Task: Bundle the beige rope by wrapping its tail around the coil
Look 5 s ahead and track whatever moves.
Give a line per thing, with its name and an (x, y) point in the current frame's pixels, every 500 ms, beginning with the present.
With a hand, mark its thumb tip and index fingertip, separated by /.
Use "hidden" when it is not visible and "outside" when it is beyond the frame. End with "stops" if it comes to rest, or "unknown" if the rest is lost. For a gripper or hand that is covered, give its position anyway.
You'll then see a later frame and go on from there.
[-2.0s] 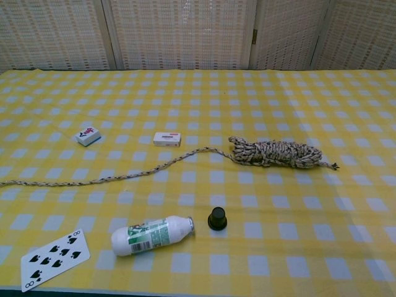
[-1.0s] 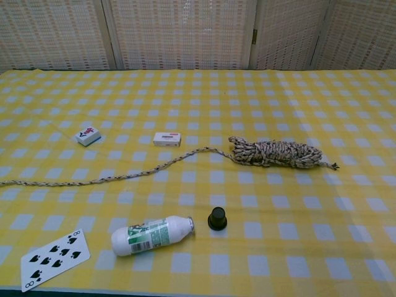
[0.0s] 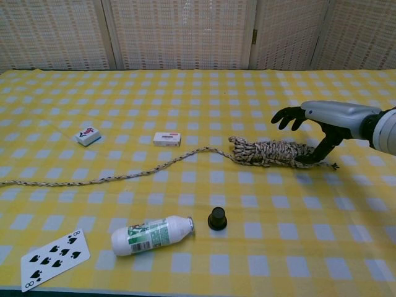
beige coiled rope: (262, 155) (262, 155) (265, 152) (259, 137) (257, 135) (256, 136) (257, 138) (257, 139) (250, 135) (208, 132) (171, 133)
left robot hand: outside outside outside outside (21, 176)/(33, 159) (29, 182)/(38, 172) (36, 186)/(39, 178) (37, 183)/(38, 178) (39, 157)/(40, 152) (64, 77)/(65, 72) (105, 28)/(105, 23)
right robot hand: (296, 159)/(272, 122) (285, 162)/(270, 139) (283, 157)/(277, 141) (277, 143)/(272, 125) (274, 141)/(270, 123) (274, 142)/(269, 125) (274, 144)/(270, 127) (274, 145)/(270, 127) (267, 143)/(263, 124) (227, 143)/(220, 120) (187, 146)/(183, 122)

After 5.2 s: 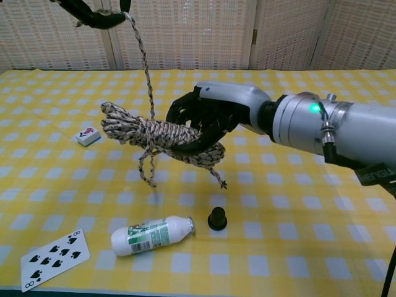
beige coiled rope: (158, 134) (152, 97) (186, 49) (203, 30) (193, 33) (156, 64) (134, 103) (132, 124) (141, 108) (159, 70) (181, 41)
left robot hand: (125, 17)/(125, 11) (114, 24)/(114, 18) (59, 61)/(59, 55) (46, 93)/(47, 89) (55, 96)/(56, 92) (80, 77)/(82, 71) (107, 62)/(111, 55) (126, 57)/(129, 52) (122, 64)/(126, 62) (103, 72)/(108, 69) (79, 83)/(83, 79)
right robot hand: (171, 148)/(170, 124) (158, 111)/(165, 88) (186, 58)/(196, 41) (201, 31)/(214, 14) (193, 36)/(206, 11) (165, 79)/(172, 44) (146, 122)/(148, 89) (141, 140)/(143, 112) (146, 122)/(153, 99) (163, 85)/(173, 65) (179, 49)/(192, 31)

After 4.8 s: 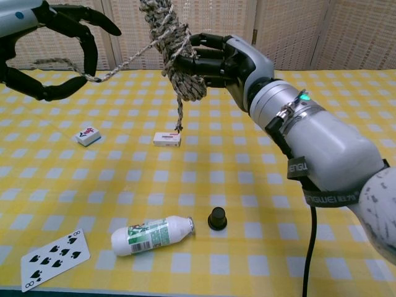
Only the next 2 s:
beige coiled rope: (173, 48) (194, 29) (196, 32) (214, 42) (230, 45)
left robot hand: (86, 79)/(90, 76) (69, 89)/(72, 84) (69, 110)/(86, 91) (56, 121)/(80, 88) outside
right robot hand: (174, 61)/(185, 42) (187, 31)/(203, 15) (189, 38)/(206, 16) (210, 50)/(223, 22) (229, 55)/(240, 26)

